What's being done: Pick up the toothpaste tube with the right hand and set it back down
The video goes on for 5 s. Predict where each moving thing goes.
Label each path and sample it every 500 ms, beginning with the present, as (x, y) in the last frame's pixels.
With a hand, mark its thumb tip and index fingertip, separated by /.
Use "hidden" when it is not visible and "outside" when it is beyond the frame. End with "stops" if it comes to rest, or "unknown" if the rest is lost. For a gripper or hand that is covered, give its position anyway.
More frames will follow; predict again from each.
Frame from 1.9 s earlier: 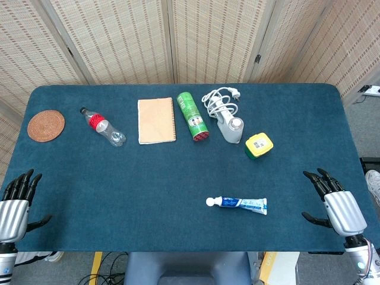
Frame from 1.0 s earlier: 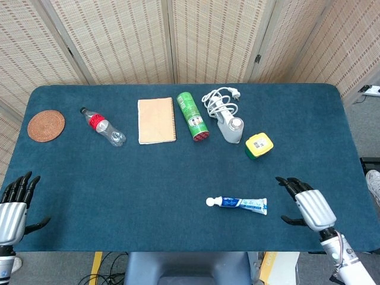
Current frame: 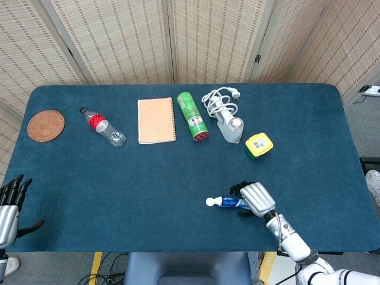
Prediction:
blue and white toothpaste tube: (239, 204) (237, 202) (235, 198) (210, 198) (185, 199) (161, 197) (145, 186) (132, 183) (132, 183) (131, 185) (134, 186)
left robot hand: (44, 220)/(31, 179) (43, 220)/(30, 179) (47, 216)/(34, 174) (64, 190)/(50, 151) (55, 162)/(71, 132) (63, 156)/(87, 131) (75, 159)/(99, 134) (78, 155)/(107, 132) (79, 153)/(109, 129) (83, 153)/(112, 129) (88, 157)/(117, 128)
right robot hand: (238, 213)/(231, 193) (235, 207)/(230, 194) (232, 203)/(229, 191) (209, 203)/(206, 192) (186, 204)/(183, 193) (162, 202)/(160, 190) (148, 192)/(147, 180) (134, 189)/(134, 178) stops

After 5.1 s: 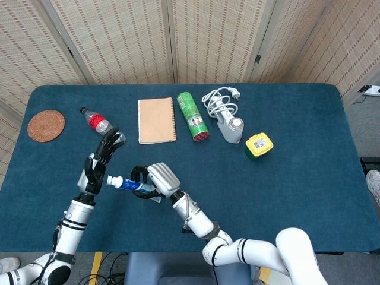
blue and white toothpaste tube: (134, 186) (141, 191) (138, 197) (137, 199) (137, 199) (137, 199) (136, 202) (136, 204) (137, 205) (144, 203) (170, 197)
left robot hand: (89, 157)/(118, 128) (97, 170)/(114, 131) (112, 184)/(125, 140) (123, 192)/(137, 147) (128, 197)/(143, 154) (131, 202)/(147, 159) (132, 202)/(148, 159) (133, 205)/(150, 162) (134, 206)/(150, 164) (125, 198)/(138, 157) (106, 184)/(112, 145)
right robot hand: (133, 192)/(132, 180) (140, 197)/(140, 183) (135, 201)/(135, 186) (133, 203)/(131, 188) (132, 203)/(131, 189) (132, 204)/(131, 189) (131, 207)/(129, 191) (132, 208)/(129, 192) (131, 209)/(128, 194) (139, 206)/(136, 193) (169, 199)/(160, 186)

